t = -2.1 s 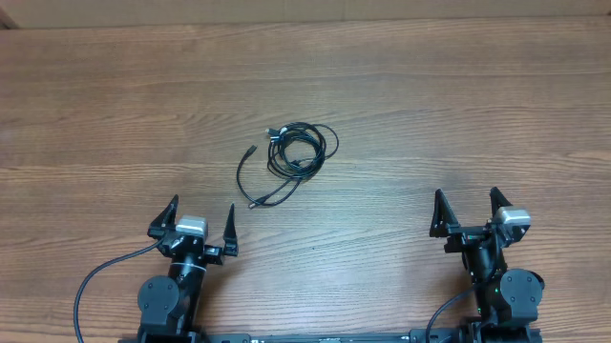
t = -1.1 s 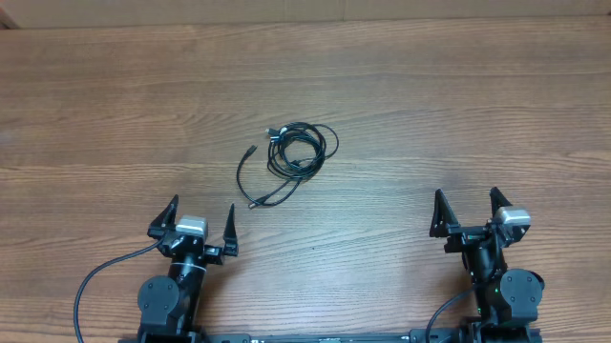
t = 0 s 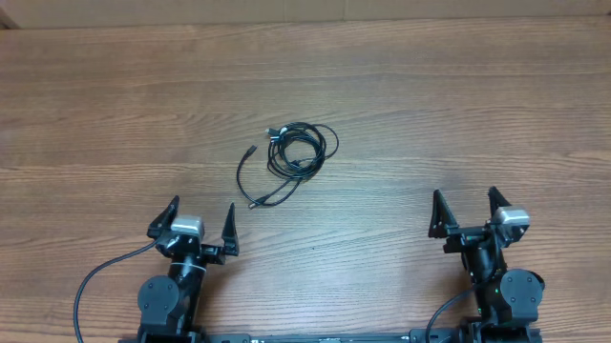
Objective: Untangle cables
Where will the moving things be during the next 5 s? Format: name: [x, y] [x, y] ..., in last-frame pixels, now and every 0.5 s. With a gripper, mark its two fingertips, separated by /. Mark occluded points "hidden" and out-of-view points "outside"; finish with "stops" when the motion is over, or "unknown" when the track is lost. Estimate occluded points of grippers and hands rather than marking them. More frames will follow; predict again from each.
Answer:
tangled black cables: [292, 159] [292, 159] [292, 159] [292, 159] [292, 159] [292, 159] [292, 159] [292, 159] [292, 159] [294, 161] [310, 169]
robot's left gripper: [180, 199]/[231, 205] [182, 202]/[230, 205] [183, 203]/[231, 204] [188, 176]/[236, 174] [191, 143]/[241, 141] [205, 110]/[250, 108] [235, 109]/[280, 111] [267, 150]/[296, 154] [276, 153]/[291, 153] [282, 157]/[283, 157] [315, 146]/[315, 146]
robot's right gripper: [439, 192]/[489, 188] [435, 200]/[483, 196] [437, 201]/[486, 200] [433, 188]/[481, 192] [438, 176]/[488, 182] [440, 169]/[490, 174] [439, 169]/[490, 175] [439, 169]/[490, 175] [439, 169]/[490, 175] [439, 169]/[490, 175] [427, 169]/[474, 173]

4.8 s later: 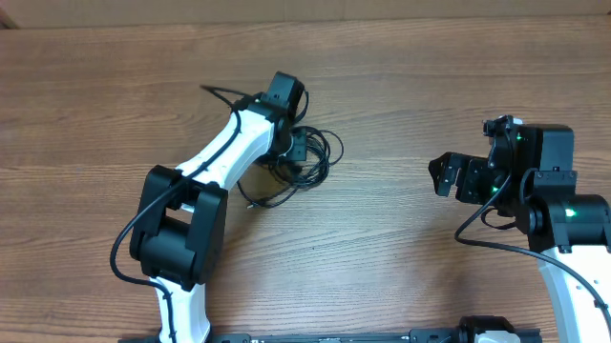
tangled black cables: [297, 164] [329, 176] [356, 186] [362, 192] [365, 195] [365, 196] [366, 197] [367, 197] [359, 197] [345, 198] [341, 198]
robot's left gripper: [292, 157]/[292, 157] [337, 157]/[337, 157] [361, 162]/[362, 162] [373, 172]/[373, 172] [372, 172]/[372, 172] [375, 174]/[375, 174] [380, 175]/[380, 175] [382, 175]/[382, 175] [370, 177]/[371, 177] [335, 183]/[335, 183] [325, 179]/[326, 179]
robot's right gripper: [434, 170]/[483, 175] [414, 169]/[455, 179] [397, 178]/[428, 197] [394, 178]/[415, 189] [399, 184]/[417, 195] [403, 186]/[413, 193] [399, 188]/[409, 194] [401, 191]/[405, 194] [401, 192]/[401, 192] [379, 160]/[379, 160] [450, 144]/[453, 150]

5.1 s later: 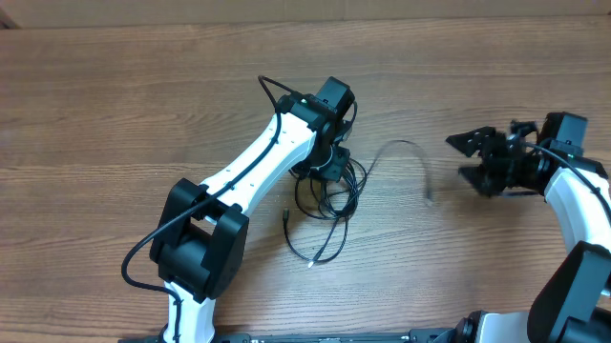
tangled black cables: [340, 198] [364, 195] [370, 199] [368, 199] [367, 200] [366, 201] [365, 201] [362, 203] [358, 203] [369, 193] [383, 182]
robot's left gripper: [327, 178]/[327, 178] [363, 175]/[363, 175] [372, 179]/[372, 179] [367, 179]/[367, 179] [367, 179]/[367, 179] [370, 181]/[370, 181] [372, 181]/[372, 181] [372, 181]/[372, 181] [369, 183]/[369, 183] [339, 186]/[340, 186] [338, 184]/[339, 184]
robot's right gripper: [448, 144]/[459, 168] [398, 182]/[421, 197] [395, 189]/[403, 192] [396, 187]/[404, 190] [396, 186]/[404, 190] [397, 186]/[404, 189] [397, 186]/[404, 189] [388, 195]/[395, 198] [390, 195]/[390, 195] [418, 149]/[418, 149] [461, 158]/[467, 166]

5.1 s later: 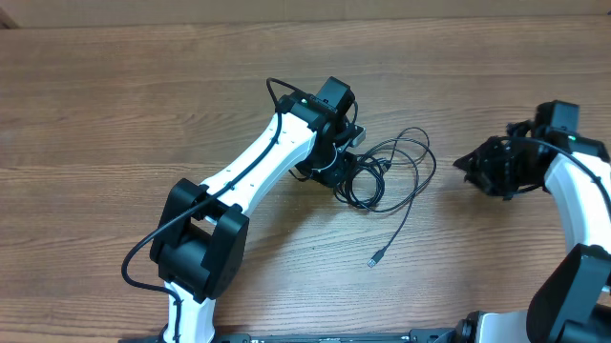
tangled black cables: [385, 180] [390, 178] [391, 179] [386, 179] [380, 178] [375, 178] [378, 175] [376, 175] [371, 174] [366, 173] [372, 174]
robot's left gripper: [339, 184]/[339, 184] [360, 180]/[360, 180] [364, 182]/[364, 182] [365, 182]/[365, 182] [355, 178]/[355, 178] [336, 169]/[336, 169] [348, 162]/[349, 162] [355, 163]/[355, 163] [300, 159]/[300, 159] [291, 161]/[291, 161] [320, 163]/[320, 163]
robot's right gripper: [459, 164]/[466, 172] [395, 191]/[408, 198] [392, 205]/[406, 214] [393, 216]/[411, 228] [395, 221]/[419, 236] [386, 208]/[414, 226] [388, 214]/[414, 232] [397, 230]/[397, 230] [425, 223]/[425, 223] [446, 169]/[458, 182] [384, 173]/[398, 180]

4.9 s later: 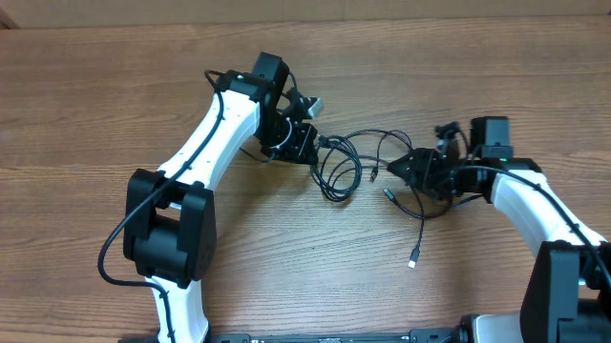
tangled black cables: [370, 173] [383, 180] [384, 180] [381, 180] [378, 179] [376, 180] [375, 179] [374, 180] [363, 171] stops
robot's left gripper: [316, 162]/[316, 162] [342, 173]/[342, 173] [348, 175]/[349, 175] [341, 170]/[341, 170] [332, 163]/[334, 163] [329, 160]/[338, 163] [325, 161]/[339, 166] [332, 164]/[332, 164] [298, 145]/[298, 145] [305, 148]/[305, 148] [315, 153]/[316, 153]
robot's right gripper: [390, 171]/[405, 179] [367, 182]/[380, 183] [372, 175]/[388, 176] [370, 181]/[374, 181] [357, 184]/[359, 184] [357, 188]/[357, 188] [354, 179]/[354, 180] [349, 177]/[349, 177] [392, 197]/[402, 202] [373, 184]/[386, 185] [358, 163]/[372, 159]

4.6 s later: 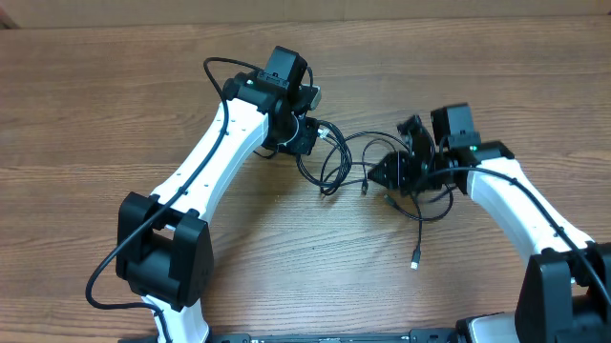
tangled black cables: [365, 171] [368, 173] [370, 174] [371, 175] [371, 175] [369, 175] [346, 137] [307, 103] [294, 140] [293, 163] [287, 175]
robot's left gripper: [304, 148]/[304, 148] [317, 153]/[317, 153] [318, 153]/[318, 153] [325, 154]/[325, 154] [326, 155]/[327, 155] [323, 155]/[323, 155] [291, 87]/[291, 87] [245, 42]/[245, 42] [249, 111]/[250, 111] [250, 123]/[262, 124] [241, 121]/[273, 124]
robot's right gripper: [371, 175]/[385, 176] [362, 161]/[373, 158] [354, 164]/[366, 161] [355, 162]/[364, 159] [366, 162]/[366, 162] [412, 174]/[424, 176] [386, 177]/[415, 181] [390, 176]/[421, 181] stops

